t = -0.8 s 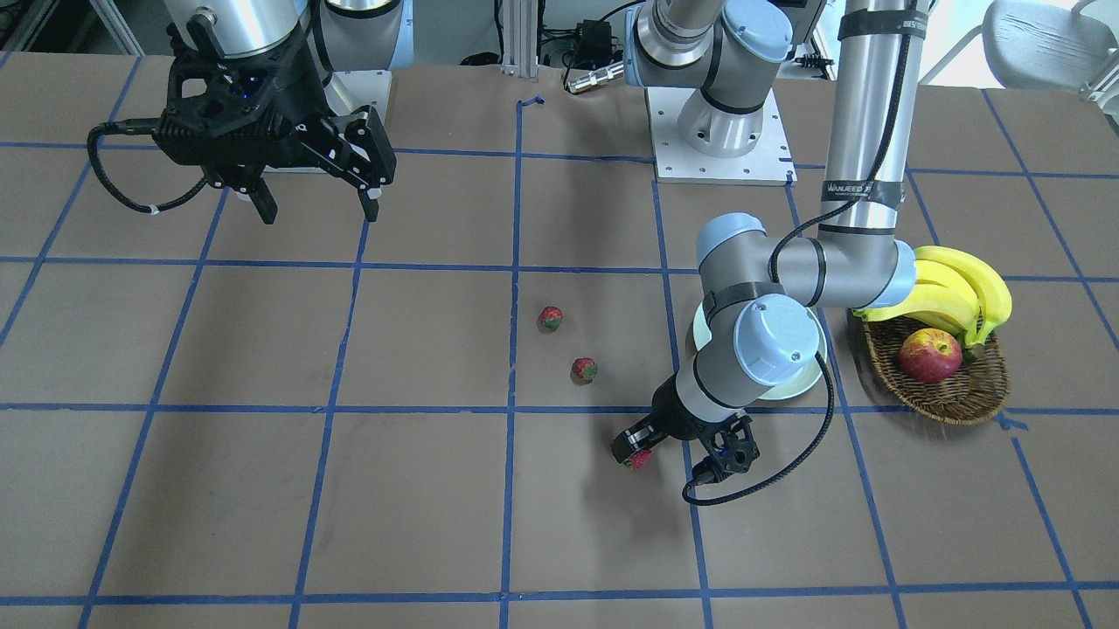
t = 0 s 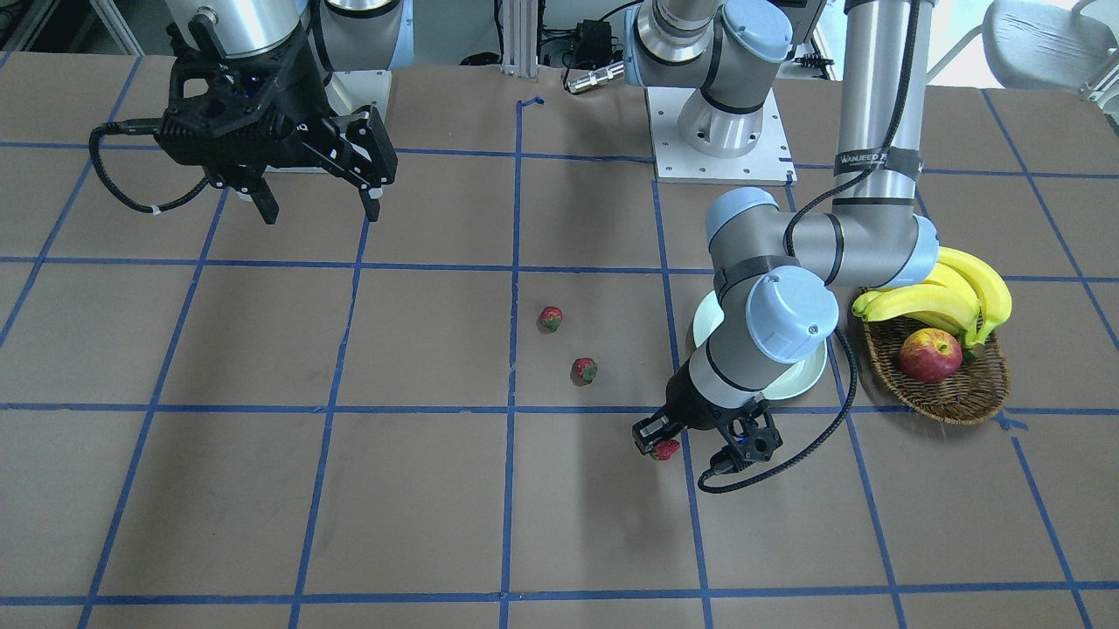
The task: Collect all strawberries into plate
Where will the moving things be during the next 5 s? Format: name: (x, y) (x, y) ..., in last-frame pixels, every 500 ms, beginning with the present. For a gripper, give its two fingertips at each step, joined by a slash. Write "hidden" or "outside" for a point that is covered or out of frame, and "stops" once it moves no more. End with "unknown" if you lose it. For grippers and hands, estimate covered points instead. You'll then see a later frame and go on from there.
red strawberry: (664, 449) (715, 400) (765, 351) (781, 344) (787, 348) (794, 352) (795, 353) (795, 353) (795, 353) (795, 353) hidden
robot's left gripper: (659, 438)/(642, 447) (722, 378)/(703, 386) (767, 331)/(748, 337) (804, 330)/(755, 341) (758, 357)/(704, 375) (670, 367)/(623, 394) (625, 371)/(583, 399) (612, 359)/(574, 384) (595, 363)/(579, 373) (617, 375)/(600, 385) (730, 363)/(711, 372)

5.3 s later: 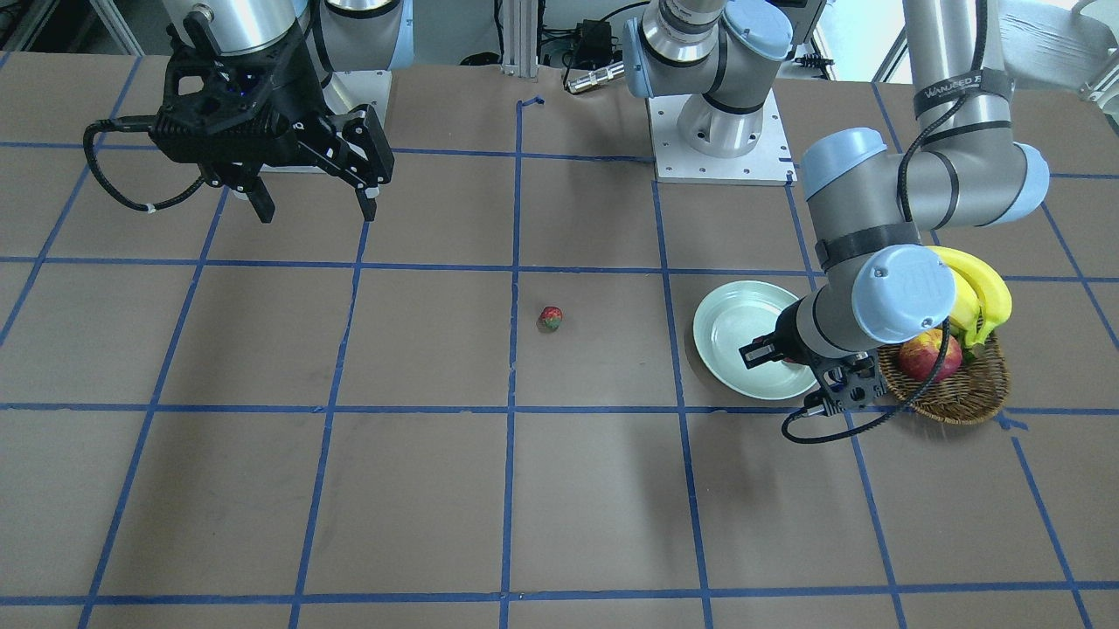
red strawberry: (551, 318) (551, 318) (551, 318) hidden hidden hidden hidden hidden (742, 362) stops
robot's left gripper: (772, 348)/(752, 356) (794, 332)/(748, 351) (706, 329)/(653, 350) (613, 312)/(563, 333) (589, 295)/(540, 313) (570, 303)/(551, 311) (611, 331)/(595, 338) (737, 337)/(719, 343) (767, 334)/(731, 344) (810, 319)/(741, 334) (809, 267)/(729, 272)

